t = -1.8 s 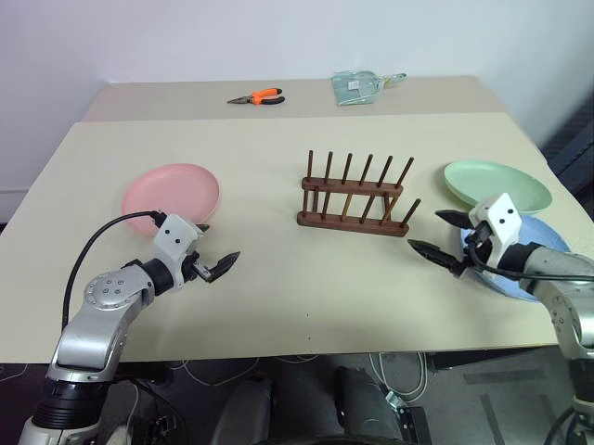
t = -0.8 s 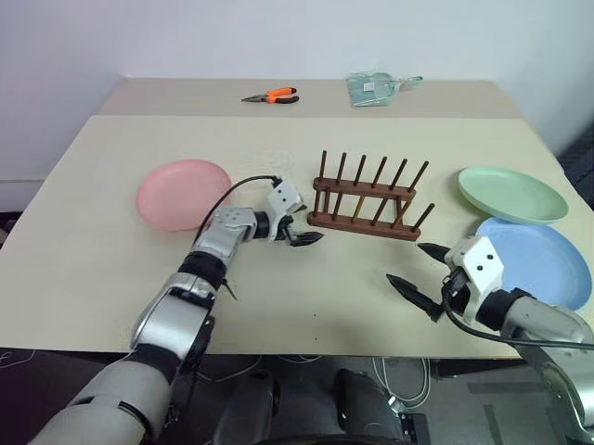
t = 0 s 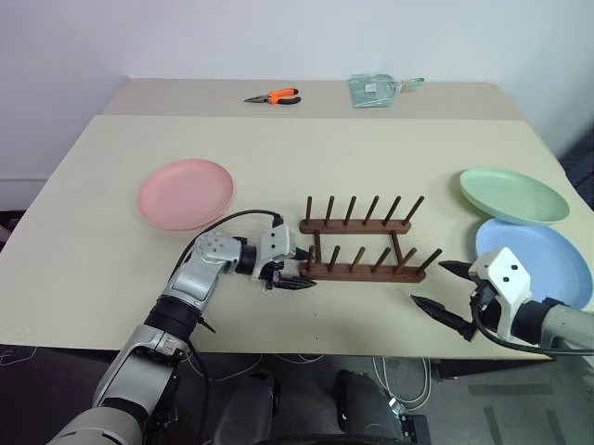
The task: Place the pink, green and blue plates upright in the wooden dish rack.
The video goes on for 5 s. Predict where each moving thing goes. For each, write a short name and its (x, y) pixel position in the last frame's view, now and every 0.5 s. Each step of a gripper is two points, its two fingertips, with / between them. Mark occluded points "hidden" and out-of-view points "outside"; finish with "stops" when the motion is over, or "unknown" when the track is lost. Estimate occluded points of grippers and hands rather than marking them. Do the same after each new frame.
wooden dish rack: (363, 242) (357, 241) (354, 217) (353, 202) stops
pink plate: (184, 195) (178, 197) (174, 198) (172, 198) (172, 198) (251, 128) (313, 97) (379, 92) (420, 106) (419, 147) (410, 170)
green plate: (513, 195) (505, 192) (500, 190) (497, 189) stops
blue plate: (533, 264) (526, 261) (522, 258) (519, 257) stops
left gripper: (314, 256)/(317, 284) (292, 288)/(294, 298) (294, 256)/(303, 267) (242, 223)/(250, 235) (141, 212)/(135, 223) (204, 131)/(200, 137) (258, 89)/(254, 93) (224, 92)/(240, 93) (253, 158)/(272, 170) (297, 213)/(311, 235) (304, 227)/(318, 249)
right gripper: (438, 262)/(410, 295) (421, 299)/(419, 305) (404, 260)/(396, 271) (386, 234)/(373, 252) (370, 227)/(354, 252) (352, 168)/(333, 213) (332, 148)/(323, 182) (376, 130)/(372, 136) (424, 116)/(415, 118) (441, 122)/(426, 122) (474, 155)/(450, 162)

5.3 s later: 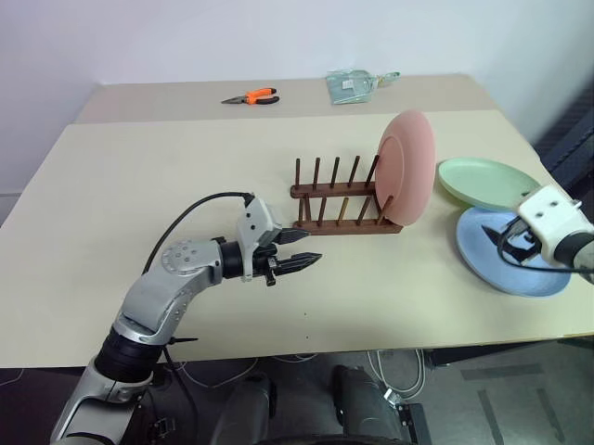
pink plate: (405, 168) (407, 169) (411, 170) stops
green plate: (491, 184) (502, 179) (503, 151) (457, 32) (390, 114) (384, 149) (371, 171) stops
blue plate: (512, 251) (518, 252) (523, 252) (523, 253) (524, 256) (524, 257) (525, 255) (523, 249) (525, 254) (529, 242) (512, 173)
left gripper: (310, 233)/(322, 255) (312, 233)/(324, 255) (306, 229)/(318, 250) (279, 212)/(293, 231) (260, 215)/(274, 232) (267, 216)/(281, 234) (284, 223)/(297, 243) (320, 238)/(331, 261) (322, 239)/(333, 262) (321, 239)/(332, 262) (306, 233)/(318, 256)
right gripper: (511, 206)/(482, 225) (512, 197)/(495, 215) (507, 162)/(502, 170) (473, 24)/(466, 26) (391, 117)/(384, 117) (420, 115)/(395, 121) (476, 131)/(432, 143) (502, 252)/(478, 262) (486, 249)/(465, 260) (483, 237)/(463, 248) (486, 176)/(477, 182)

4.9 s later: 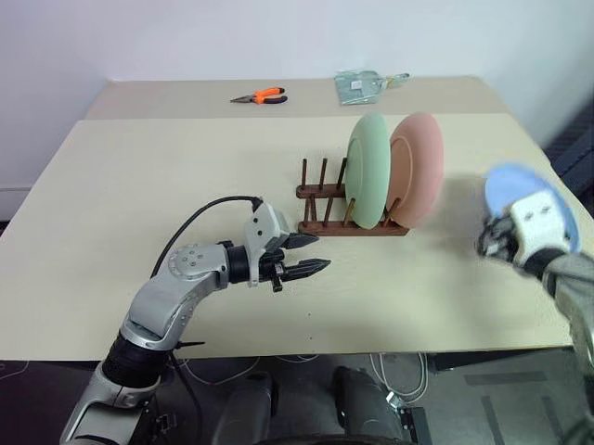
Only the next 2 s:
blue plate: (532, 213) (431, 14) (318, 123) (324, 174) (320, 172)
left gripper: (319, 237)/(330, 261) (251, 216)/(266, 234) (240, 220)/(256, 236) (245, 222)/(260, 238) (245, 222)/(260, 239)
right gripper: (494, 220)/(485, 227) (455, 0)/(443, 0) (321, 92)/(314, 93) (363, 109)/(348, 112) (497, 119)/(468, 131)

